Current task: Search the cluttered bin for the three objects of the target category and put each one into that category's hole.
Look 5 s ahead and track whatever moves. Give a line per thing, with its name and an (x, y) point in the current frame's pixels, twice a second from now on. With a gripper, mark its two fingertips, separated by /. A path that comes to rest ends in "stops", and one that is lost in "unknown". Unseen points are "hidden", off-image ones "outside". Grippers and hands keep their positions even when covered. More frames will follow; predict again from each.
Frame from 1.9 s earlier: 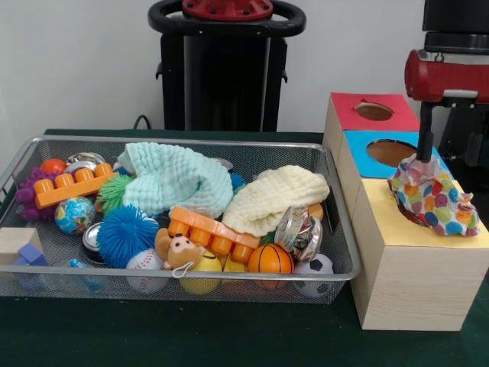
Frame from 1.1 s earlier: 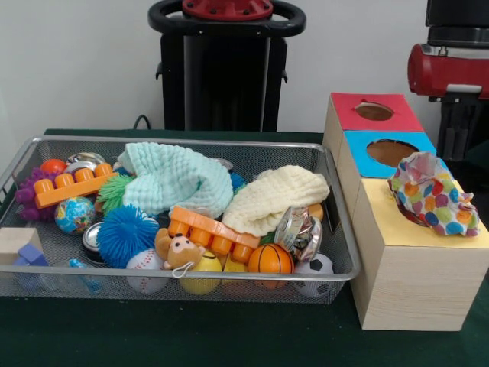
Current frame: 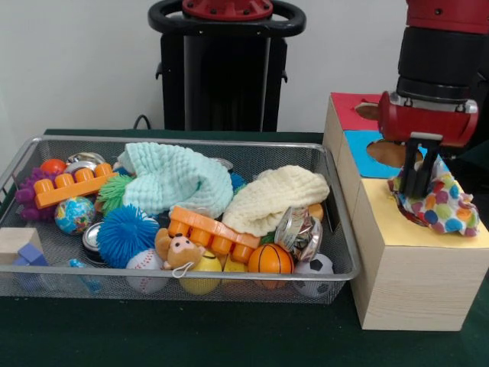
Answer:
colorful polka-dot cloth: (433, 200) (433, 203) (433, 206) (429, 212) (428, 215) (428, 216) (429, 213) stops
gripper: (406, 195)/(406, 195) (401, 206)/(401, 206) (402, 211)/(402, 211) (401, 228)/(401, 228) (401, 248)/(401, 248) (401, 249)/(401, 249) (404, 228)/(404, 228) (411, 179)/(411, 179) (405, 176)/(405, 176) (430, 201)/(430, 201) (459, 213)/(459, 213)

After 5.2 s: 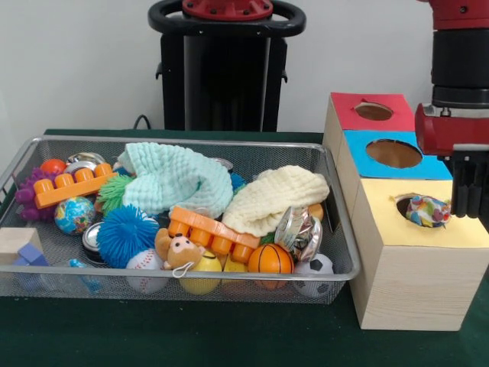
gripper: (459, 216)/(459, 216) (452, 223)/(452, 223) (445, 223)/(445, 223) (451, 219)/(451, 219) (449, 218)/(449, 218) (449, 219)/(449, 219) (457, 210)/(457, 210) (479, 189)/(479, 189) (461, 204)/(461, 204) (431, 225)/(431, 225) (425, 231)/(425, 231)

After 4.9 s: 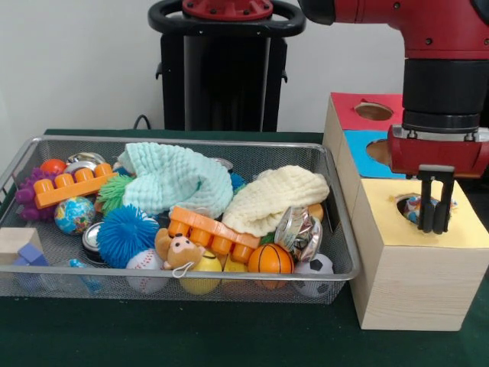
gripper: (426, 231)/(426, 231) (427, 231)/(427, 231) (430, 229)/(430, 229) (426, 222)/(426, 222) (414, 209)/(414, 209) (405, 214)/(405, 214) (402, 241)/(402, 241) (402, 246)/(402, 246) (408, 227)/(408, 227) (418, 180)/(418, 180) (431, 153)/(431, 153)

